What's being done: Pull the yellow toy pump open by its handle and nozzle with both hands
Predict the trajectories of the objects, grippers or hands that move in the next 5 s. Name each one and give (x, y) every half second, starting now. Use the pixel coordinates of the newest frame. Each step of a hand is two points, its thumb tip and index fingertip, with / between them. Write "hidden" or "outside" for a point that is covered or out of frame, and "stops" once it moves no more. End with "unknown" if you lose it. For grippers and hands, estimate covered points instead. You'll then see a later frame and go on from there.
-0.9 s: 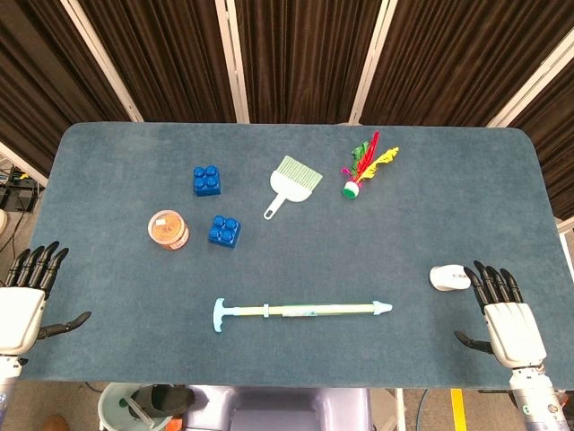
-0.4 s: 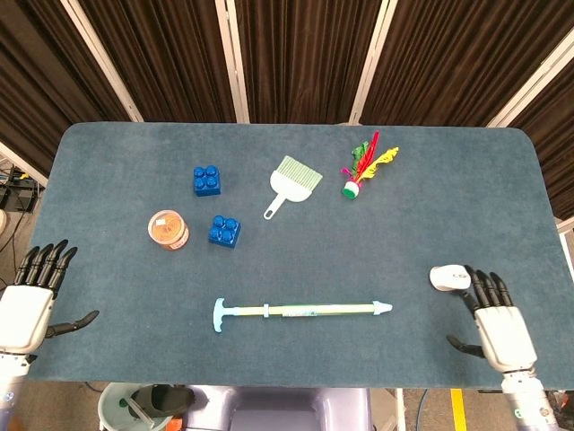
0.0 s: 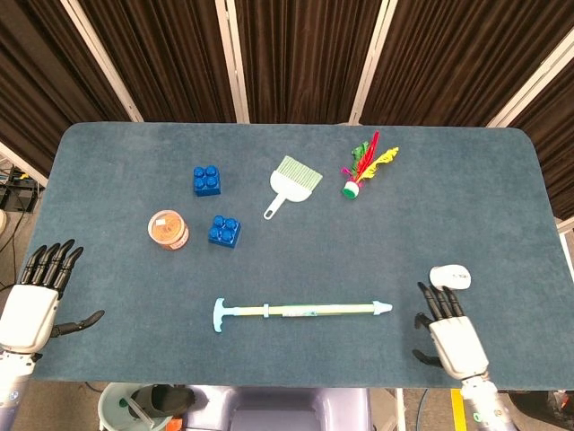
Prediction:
left robot hand: (103, 312)/(82, 249) (105, 311)/(85, 248) (104, 310)/(85, 247) (102, 308)/(82, 246) (101, 306)/(81, 244) (107, 310)/(90, 248) (178, 317)/(178, 283) (222, 327)/(223, 293) (231, 323)/(231, 295) (235, 315)/(236, 303) (234, 316)/(234, 305)
right robot hand: (413, 351)/(417, 323) (385, 336)/(388, 315) (364, 330)/(366, 310) (352, 323)/(352, 304) (346, 316)/(346, 296) (351, 316)/(352, 297) (347, 322)/(349, 304) (342, 327)/(343, 307) (343, 329)/(344, 309) (350, 323)/(351, 305) (358, 315)/(361, 297)

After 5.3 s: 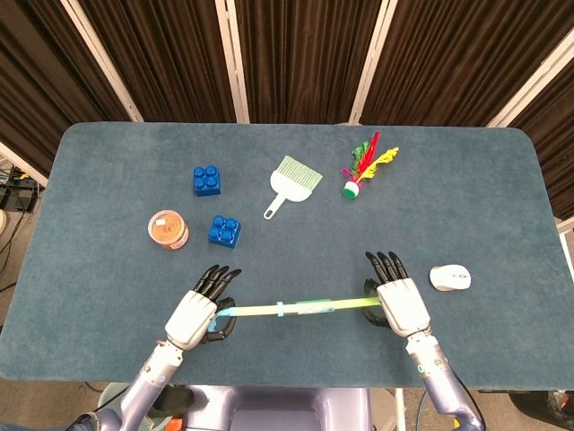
yellow toy pump with blue handle: (309, 308) (312, 304) (317, 303) (320, 302) (323, 300) (331, 292) (329, 288) (323, 286) (315, 287) (310, 286) (309, 287)
left robot hand: (234, 317)/(232, 306) (226, 321)/(224, 310) (221, 328)/(218, 316) (218, 336)/(216, 324) (215, 340)/(214, 327) (210, 334)/(208, 321) (206, 314)/(205, 302) (201, 302)/(200, 290) (193, 296)/(193, 284) (194, 297)/(187, 261) (191, 301)/(177, 240)
right robot hand: (363, 310)/(367, 292) (375, 299)/(380, 281) (388, 290)/(393, 273) (398, 281)/(404, 265) (407, 274)/(413, 257) (431, 265)/(440, 247) (430, 280)/(437, 264) (419, 309)/(419, 271) (406, 332)/(401, 274) (398, 343)/(389, 282) (403, 340)/(395, 280)

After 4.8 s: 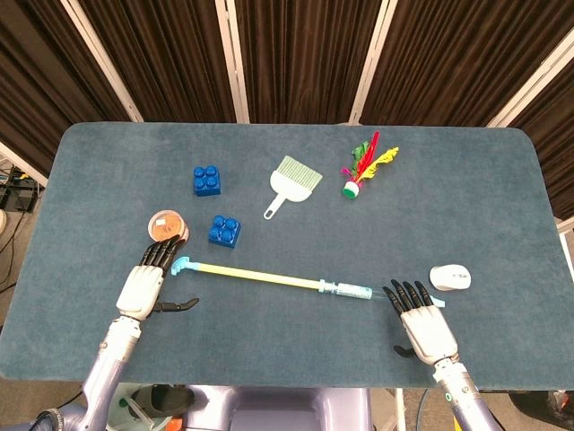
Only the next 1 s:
left robot hand: (198, 300)/(184, 240) (179, 302)/(166, 240) (96, 322)/(73, 260)
right robot hand: (395, 348)/(384, 287) (416, 330)/(413, 268) (469, 327)/(485, 265)

